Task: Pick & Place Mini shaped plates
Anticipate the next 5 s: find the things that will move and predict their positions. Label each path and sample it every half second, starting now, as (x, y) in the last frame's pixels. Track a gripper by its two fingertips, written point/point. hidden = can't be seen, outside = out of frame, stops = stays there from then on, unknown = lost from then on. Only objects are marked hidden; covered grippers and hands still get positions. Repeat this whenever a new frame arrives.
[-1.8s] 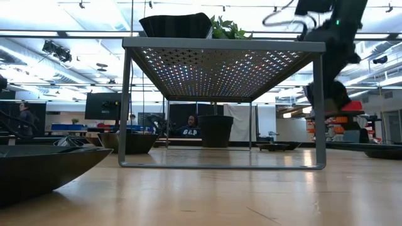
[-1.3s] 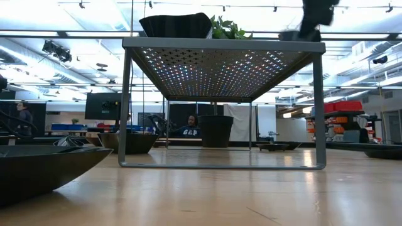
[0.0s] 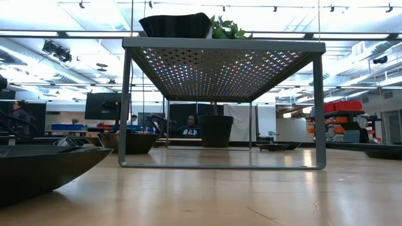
black wavy bowl: hidden hidden hidden hidden (178, 7) (174, 19) (172, 24) stops
robot's right gripper: outside outside (215, 9)/(215, 9) (214, 14)/(214, 14) (219, 24)/(219, 24) (211, 18)/(208, 16) (212, 17)/(206, 15) outside/(231, 1) (286, 18)/(280, 21) (347, 51)/(335, 54) (378, 64)/(350, 70)

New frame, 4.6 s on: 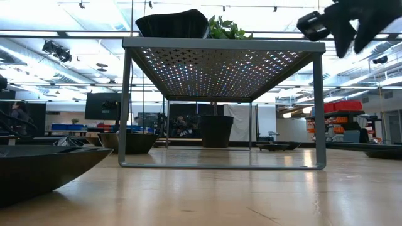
robot's right gripper: (355, 55)/(340, 58) (387, 66)/(356, 72) outside/(380, 63) outside outside outside outside outside outside outside outside

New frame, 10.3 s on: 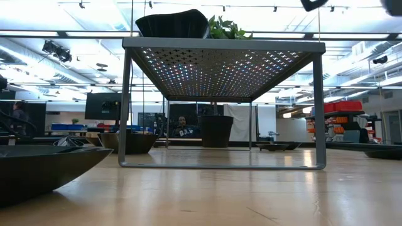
black oval mini plate: (398, 3) (325, 10) (281, 35) (272, 31) (266, 29) (263, 29) (259, 36) stops
robot's right gripper: outside (299, 17)/(299, 17) (267, 50)/(267, 50) (254, 41)/(254, 41) (250, 37)/(250, 37) (250, 36)/(250, 36) (247, 34)/(245, 34) (249, 34)/(246, 35) (252, 40)/(249, 40) (262, 22)/(254, 25) (274, 44)/(269, 49)

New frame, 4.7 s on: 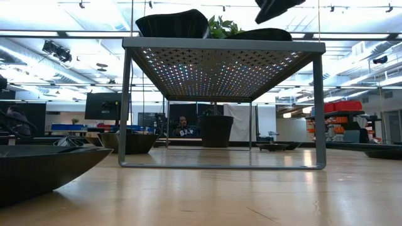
robot's right gripper: (267, 19)/(259, 24) (276, 55)/(273, 59) (280, 71)/(285, 75) (280, 73)/(285, 78) (278, 74)/(285, 80) (278, 75)/(285, 81) (291, 109)/(301, 113) (289, 112)/(300, 114) (292, 111)/(303, 113) (293, 127)/(305, 128) (292, 140)/(304, 140)

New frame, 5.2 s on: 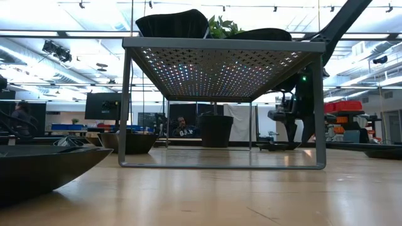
black oval mini plate: (286, 146) (286, 146) (285, 145) (285, 145) (284, 145) (282, 144) (278, 134) (278, 102) (283, 62) (273, 18) (270, 12)
robot's right gripper: (291, 143)/(303, 143) (293, 145)/(302, 146) (296, 145)/(299, 145) (295, 143)/(298, 143) (295, 143)/(297, 143) (294, 142)/(296, 142) (291, 133)/(291, 133) (288, 100)/(288, 100) (285, 68)/(285, 68) (277, 28)/(277, 28) (272, 27)/(272, 27)

